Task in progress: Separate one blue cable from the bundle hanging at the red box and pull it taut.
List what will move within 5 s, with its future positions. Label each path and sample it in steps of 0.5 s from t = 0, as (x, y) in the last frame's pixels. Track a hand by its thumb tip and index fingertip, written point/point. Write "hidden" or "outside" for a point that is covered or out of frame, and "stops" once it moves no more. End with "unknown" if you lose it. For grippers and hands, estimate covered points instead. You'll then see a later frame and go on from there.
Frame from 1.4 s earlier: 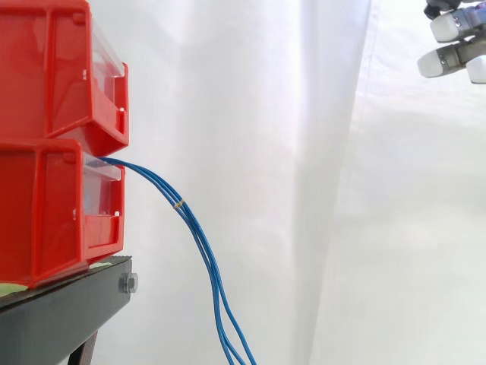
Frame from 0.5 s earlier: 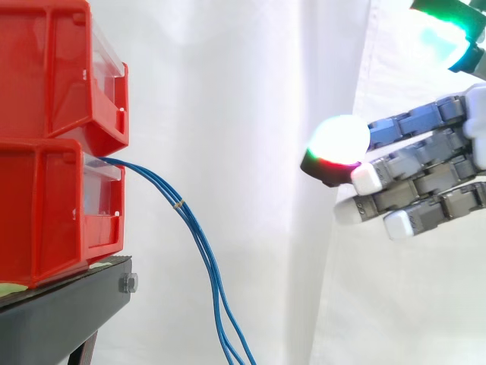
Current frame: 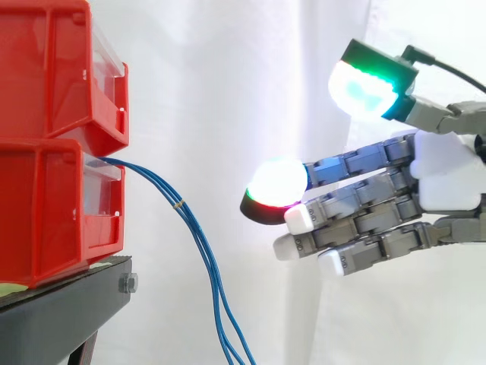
blue cable: (204, 247) (204, 247) (204, 247) (205, 248) (214, 249) (228, 247) (250, 236) (287, 202) (306, 162) (303, 131) (301, 123)
blue cable: (200, 243) (200, 243) (200, 243) (201, 244) (210, 245) (226, 244) (246, 230) (270, 184) (285, 146) (284, 129) (281, 125)
blue cable: (205, 242) (205, 242) (205, 242) (206, 242) (212, 243) (227, 241) (244, 227) (261, 180) (273, 143) (275, 126) (274, 122)
five-fingered robot hand: (349, 102)/(278, 169) (320, 151)/(247, 218) (291, 200)/(216, 267) (264, 234)/(190, 301) (252, 203)/(188, 270) (245, 176)/(195, 237) (234, 164)/(203, 208) (248, 153)/(224, 169) (256, 133)/(239, 138) (256, 110)/(243, 125) (259, 100)/(242, 119)

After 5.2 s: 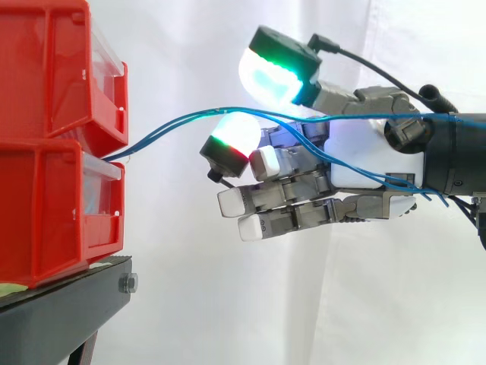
blue cable: (301, 119) (300, 120) (300, 121) (299, 117) (298, 118) (299, 130) (295, 174) (228, 173) (229, 177) (213, 183) (210, 185)
blue cable: (280, 123) (281, 122) (281, 120) (282, 121) (283, 121) (283, 122) (285, 112) (290, 101) (291, 109) (289, 103) (293, 124)
blue cable: (273, 120) (274, 119) (274, 117) (275, 117) (275, 117) (276, 117) (283, 112) (287, 99) (289, 107) (286, 99) (287, 101)
five-fingered robot hand: (260, 96)/(242, 117) (258, 98)/(245, 116) (256, 101)/(248, 115) (257, 100)/(248, 114) (256, 98)/(246, 113) (254, 104)/(244, 111) (256, 106)/(242, 107) (255, 79)/(241, 99) (252, 86)/(244, 97) (250, 81)/(245, 100) (255, 91)/(245, 100)

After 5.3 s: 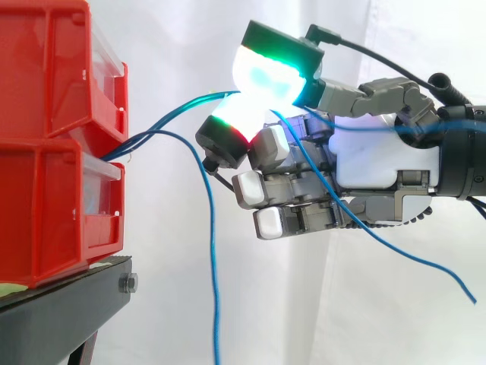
blue cable: (208, 186) (194, 199) (191, 199) (185, 201) (187, 199) (181, 204) (182, 204) (177, 207) (170, 216) (169, 220) (172, 220)
blue cable: (295, 137) (289, 100) (292, 107) (289, 97) (292, 104) (289, 95) (291, 101) (288, 91) (288, 92) (290, 98) (290, 99)
blue cable: (288, 102) (286, 96) (287, 100) (286, 94) (286, 97) (285, 93) (286, 94) (284, 87) (284, 89) (286, 94) (287, 96)
five-fingered robot hand: (257, 97)/(246, 100) (254, 72)/(245, 99) (258, 98)/(247, 97) (251, 78)/(246, 96) (259, 89)/(252, 93) (254, 71)/(251, 94) (257, 80)/(254, 93) (257, 71)/(254, 87) (257, 73)/(258, 87) (258, 80)/(262, 91) (259, 82)/(264, 94)

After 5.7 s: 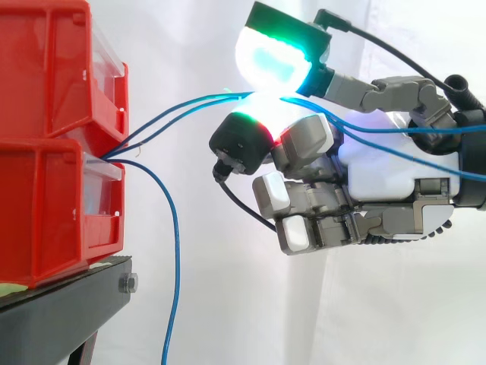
blue cable: (291, 100) (294, 106) (296, 110) (295, 107) (295, 108) (297, 110) (291, 103) (292, 104) (290, 101) (290, 102) (294, 106)

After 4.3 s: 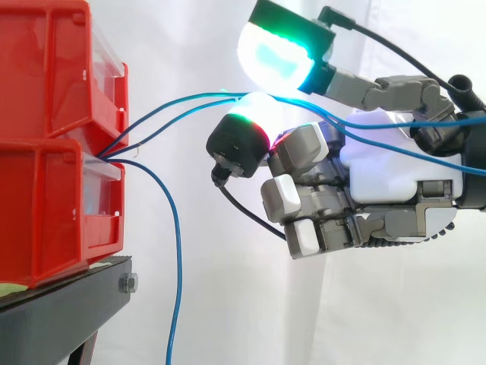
blue cable: (288, 100) (293, 105) (294, 107) (296, 108) (294, 106) (300, 116) (300, 128) (294, 160) (296, 163) (294, 163) (292, 163)
blue cable: (289, 101) (289, 104) (291, 105) (292, 105) (291, 105) (296, 113) (297, 115) (291, 105) (290, 101) (291, 106) (293, 111)
five-fingered robot hand: (262, 82)/(260, 99) (257, 93)/(261, 101) (259, 90)/(260, 100) (261, 87)/(258, 99) (259, 79)/(258, 100) (260, 85)/(258, 102) (266, 91)/(257, 103) (276, 91)/(256, 101) (258, 85)/(256, 100) (260, 88)/(255, 101) (261, 90)/(254, 102)

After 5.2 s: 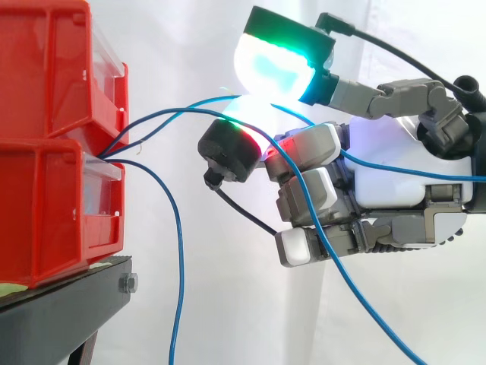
blue cable: (291, 163) (289, 163) (286, 165) (280, 166) (271, 171) (274, 171) (275, 171) (275, 171) (274, 172) (271, 175) (270, 176)
blue cable: (294, 113) (295, 113) (294, 111) (291, 107) (295, 119) (300, 135) (300, 134) (297, 125) (303, 143) (303, 147) (301, 135)
five-fingered robot hand: (262, 91)/(254, 102) (260, 87)/(253, 101) (258, 88)/(253, 102) (260, 83)/(248, 102) (257, 81)/(241, 105) (256, 101)/(244, 106) (256, 96)/(243, 106) (255, 91)/(242, 106) (255, 103)/(243, 108) (256, 107)/(243, 111) (257, 108)/(244, 112)

